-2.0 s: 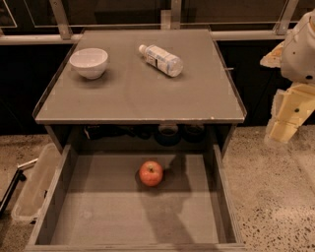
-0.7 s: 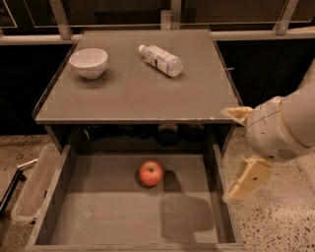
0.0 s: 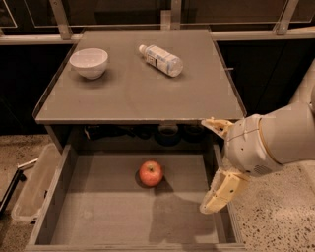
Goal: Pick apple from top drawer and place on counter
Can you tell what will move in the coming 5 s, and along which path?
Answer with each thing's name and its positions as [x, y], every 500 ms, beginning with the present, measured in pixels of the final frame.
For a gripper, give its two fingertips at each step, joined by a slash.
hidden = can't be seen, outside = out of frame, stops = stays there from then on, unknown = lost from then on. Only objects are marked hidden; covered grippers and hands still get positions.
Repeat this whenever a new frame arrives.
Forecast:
robot gripper: [202, 122]/[203, 210] [195, 128]/[192, 212] [185, 132]/[175, 208] [179, 134]/[165, 203] [172, 136]/[157, 199] [164, 141]/[150, 201] [156, 146]/[143, 203] [154, 149]/[142, 204] [156, 151]/[143, 205] [151, 159]/[141, 194] [149, 161]/[141, 190]

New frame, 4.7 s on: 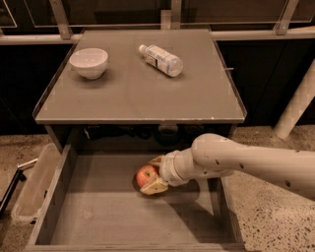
red apple: [148, 177] [149, 176] [150, 174] [153, 171] [156, 168] [165, 147] [175, 125] [177, 104] [178, 88] [179, 77] [181, 75]
robot gripper: [149, 162]/[141, 190] [149, 161]/[141, 189] [151, 159]/[143, 188] [152, 155]/[146, 186] [154, 152]/[149, 185] [164, 129]/[158, 164] [174, 107]/[167, 144] [176, 86]/[168, 121] [177, 72]/[168, 104] [179, 62]/[169, 91] [183, 62]/[171, 88]

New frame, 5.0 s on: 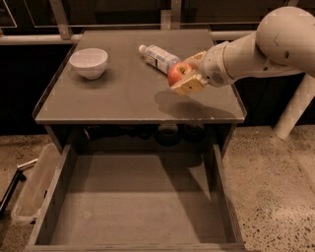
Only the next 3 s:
red apple: [181, 75] [181, 77] [180, 79] [178, 81] [178, 81] [177, 83] [176, 86]
robot gripper: [183, 62]/[171, 88] [183, 64]/[171, 88] [182, 66]/[170, 89] [180, 68]/[168, 91] [180, 69]/[167, 91] [183, 66]/[167, 95] [193, 59]/[166, 105]

